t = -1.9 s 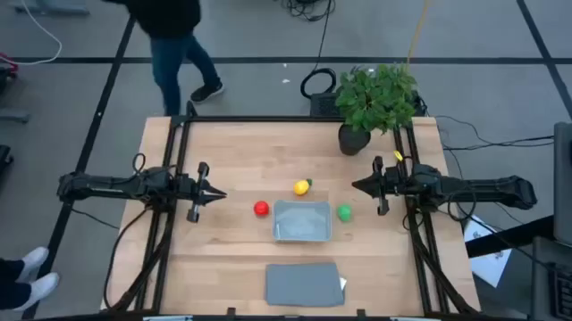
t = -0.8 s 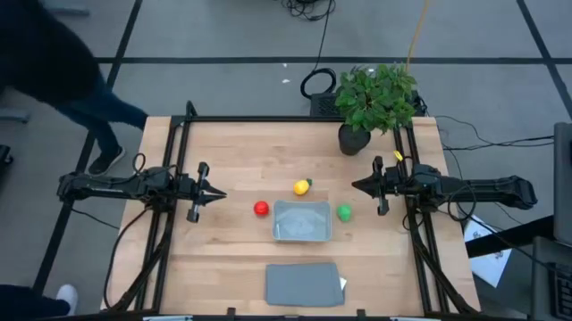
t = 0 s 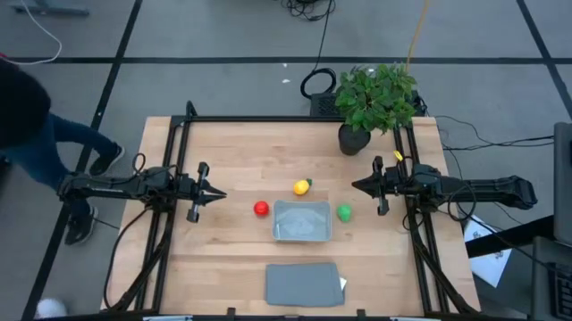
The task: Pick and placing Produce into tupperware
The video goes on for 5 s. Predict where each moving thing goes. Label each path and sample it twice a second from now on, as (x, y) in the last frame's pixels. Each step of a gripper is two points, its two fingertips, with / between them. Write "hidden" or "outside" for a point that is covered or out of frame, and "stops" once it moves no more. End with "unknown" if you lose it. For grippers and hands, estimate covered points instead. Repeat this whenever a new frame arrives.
robot's left gripper: (227, 195)/(226, 197) (227, 195)/(226, 197) (227, 195)/(226, 197) (225, 193)/(225, 195) (223, 191)/(223, 193) (226, 178)/(226, 178) (233, 173)/(233, 174) (238, 176)/(238, 176) stops
robot's right gripper: (352, 184)/(352, 184) (352, 184)/(352, 184) (352, 184)/(352, 184) (352, 184)/(352, 184) (352, 183)/(352, 183) (353, 177)/(353, 177) (344, 182)/(344, 182) (343, 185)/(343, 185) (339, 187)/(339, 187) (339, 191)/(339, 190) (336, 191)/(337, 185)

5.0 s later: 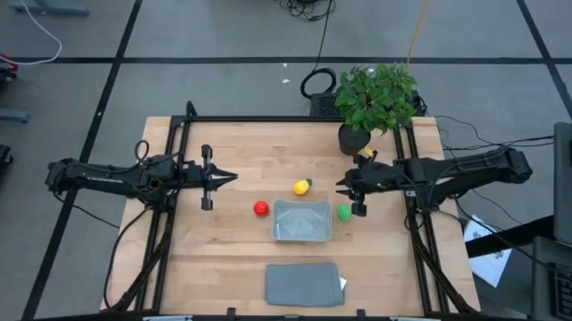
robot's right gripper: (336, 191)/(337, 185) (344, 201)/(342, 187) (344, 206)/(348, 187) (346, 208)/(356, 197) (340, 206)/(353, 199) (338, 212)/(351, 205) (338, 214)/(352, 207) (337, 218)/(351, 210) (340, 217)/(350, 211) (339, 217)/(347, 211) (338, 210)/(345, 204)

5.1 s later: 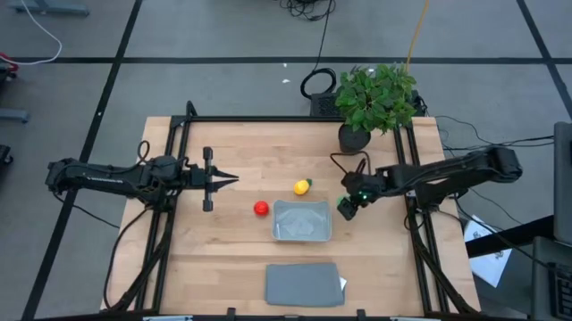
green toy fruit: (343, 202) (338, 195) (334, 189) (331, 186) (328, 183) (319, 185) (311, 188) (306, 193) (308, 205) hidden hidden
robot's right gripper: (338, 209)/(345, 203) (334, 204)/(337, 195) (331, 191)/(331, 178) (326, 190)/(327, 178) (323, 190)/(324, 177) (315, 192)/(315, 178) (307, 196)/(307, 182) (305, 202)/(303, 189) (310, 213)/(307, 201) (313, 220)/(308, 209) (306, 222)/(301, 210)

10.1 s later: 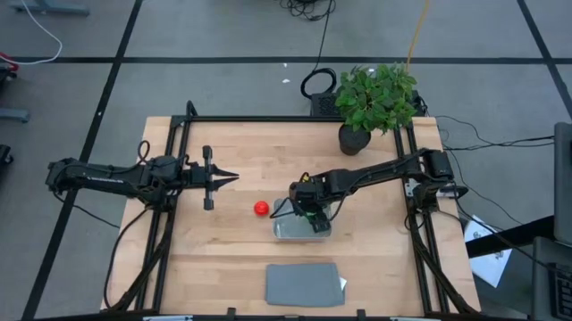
robot's right gripper: (309, 218)/(305, 205) (307, 197)/(306, 197) (317, 186)/(317, 186) (322, 191)/(322, 191) (324, 195)/(324, 195) (324, 197)/(324, 197) (318, 189)/(318, 189) (321, 187)/(321, 187) (331, 187)/(331, 187) (336, 189)/(336, 189) (344, 190)/(344, 190)

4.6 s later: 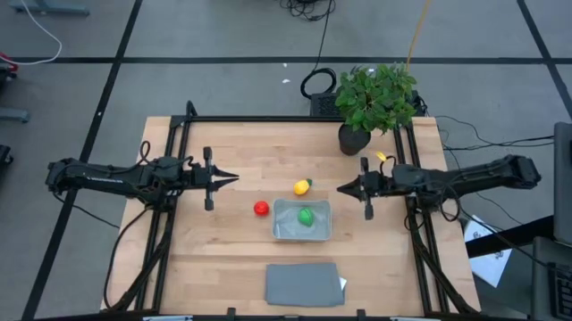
robot's left gripper: (239, 176)/(239, 178) (239, 177)/(239, 179) (239, 177)/(239, 179) (239, 178)/(239, 180) (238, 165)/(238, 167) (247, 162)/(247, 164) (249, 166)/(250, 168) (248, 178)/(249, 180) (250, 182)/(250, 184) (249, 181)/(251, 190) (254, 181)/(255, 201)
robot's right gripper: (337, 189)/(337, 189) (345, 187)/(345, 187) (351, 183)/(351, 183) (352, 186)/(352, 186) stops

